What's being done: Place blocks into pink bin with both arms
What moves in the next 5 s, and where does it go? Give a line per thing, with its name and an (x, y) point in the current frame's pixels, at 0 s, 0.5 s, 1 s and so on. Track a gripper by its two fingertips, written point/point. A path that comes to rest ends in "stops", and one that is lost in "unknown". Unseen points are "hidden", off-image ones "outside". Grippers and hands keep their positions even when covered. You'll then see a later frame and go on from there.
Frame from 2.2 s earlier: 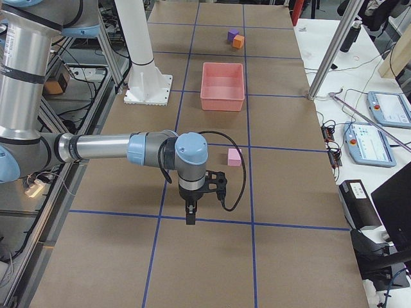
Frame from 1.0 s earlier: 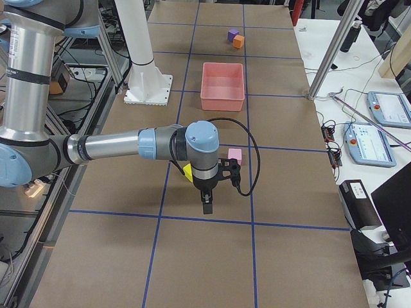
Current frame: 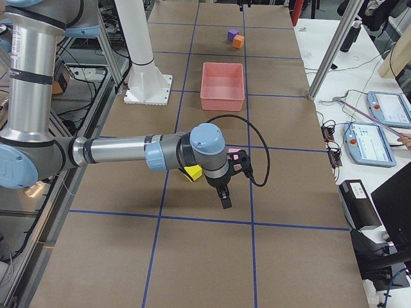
purple block: (232, 35) (232, 35) (232, 35) (232, 35) (232, 34) (230, 28) (229, 22) (226, 26) (223, 42) (219, 58) (216, 81)
robot's left gripper: (248, 6)/(241, 9) (246, 22)/(237, 25) (244, 26)/(236, 29) (240, 26)/(232, 30) (236, 31)/(229, 34) (234, 34)/(229, 37) (233, 26)/(228, 28) (231, 15)/(226, 17) (230, 33)/(226, 35) (220, 56)/(217, 59) (221, 57)/(216, 63)
robot's right gripper: (221, 183)/(227, 204) (221, 181)/(227, 203) (220, 182)/(227, 203) (219, 182)/(226, 204) (219, 182)/(225, 204) (219, 182)/(225, 204) (218, 181)/(225, 203) (219, 180)/(226, 201) (224, 168)/(229, 190) (227, 156)/(231, 176) (227, 145)/(232, 164)

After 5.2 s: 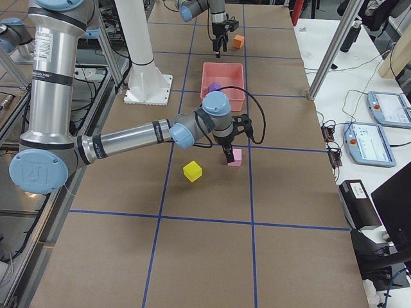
yellow block: (192, 171) (192, 171) (192, 171) (192, 171) (192, 172) (193, 171) (196, 166) (221, 137) (226, 121) (230, 106) (232, 94)
robot's left gripper: (225, 50)/(218, 56) (241, 20)/(232, 25) (243, 5)/(235, 11) (242, 4)/(234, 10) (242, 4)/(234, 10) (242, 4)/(234, 10) (242, 4)/(234, 10) (242, 4)/(234, 10) (242, 5)/(235, 11) (246, 10)/(239, 15) (247, 14)/(241, 19)
robot's right gripper: (225, 141)/(230, 159) (210, 146)/(218, 162) (196, 152)/(205, 167) (190, 156)/(199, 169) (188, 163)/(198, 176) (189, 165)/(198, 178) (195, 162)/(200, 171) (220, 133)/(223, 142) (233, 93)/(234, 101) (232, 77)/(231, 84) (231, 71)/(230, 82)

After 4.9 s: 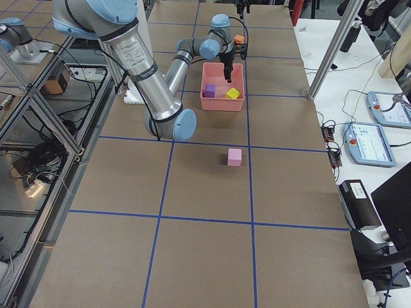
orange block: (238, 41) hidden hidden hidden hidden hidden hidden (236, 44) (230, 58) (225, 71) (222, 78)
robot's left gripper: (247, 13)/(241, 18) (244, 18)/(237, 24) (243, 27)/(236, 32) (243, 35)/(237, 41) (241, 38)/(236, 44) (241, 39)/(236, 43) (242, 32)/(238, 36) (233, 45)/(231, 49) (229, 48)/(225, 54) (236, 28)/(229, 35) (246, 13)/(238, 20)
robot's right gripper: (231, 71)/(230, 82) (239, 73)/(239, 85) (245, 85)/(248, 97) (243, 88)/(247, 101) (243, 89)/(247, 102) (243, 90)/(247, 103) (246, 102)/(253, 115) (243, 120)/(251, 134) (239, 133)/(246, 148) (231, 140)/(235, 156) (230, 140)/(232, 155)

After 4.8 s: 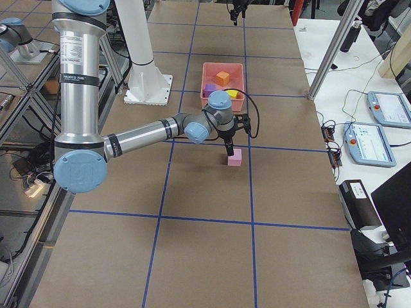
pink block: (234, 157) (234, 157) (234, 158) (234, 158) (236, 149) (242, 117) (243, 88) (239, 68) (233, 74) (228, 82) (225, 86)
long metal reacher tool: hidden hidden hidden (381, 121) (379, 124) (376, 125) (374, 126) stops
robot's left gripper: (242, 18)/(235, 25) (247, 12)/(239, 19) (247, 12)/(239, 19) (246, 12)/(239, 19) (246, 12)/(239, 19) (246, 12)/(239, 19) (245, 6)/(239, 14) outside/(241, 5) outside/(241, 4) outside/(241, 5) outside/(242, 1)
robot's right gripper: (229, 139)/(232, 155) (233, 142)/(236, 157) (234, 149)/(237, 163) (235, 149)/(238, 163) (236, 149)/(238, 159) (245, 114)/(246, 124) (248, 79)/(248, 88) (242, 64)/(240, 72) (237, 58)/(234, 67) (239, 60)/(236, 71) (248, 82)/(249, 94)

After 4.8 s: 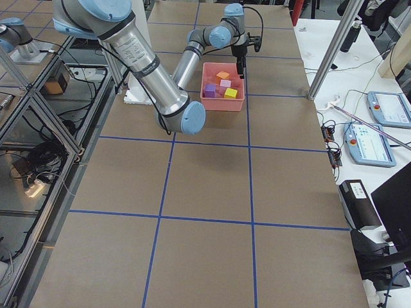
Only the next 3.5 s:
robot's left gripper: outside/(241, 4) outside outside outside stops
robot's right gripper: (244, 69)/(243, 79) (251, 100)/(256, 112) (246, 137)/(252, 152) (228, 169)/(233, 187) (220, 178)/(225, 198) (219, 180)/(223, 200) (217, 181)/(221, 201) (216, 182)/(220, 202)

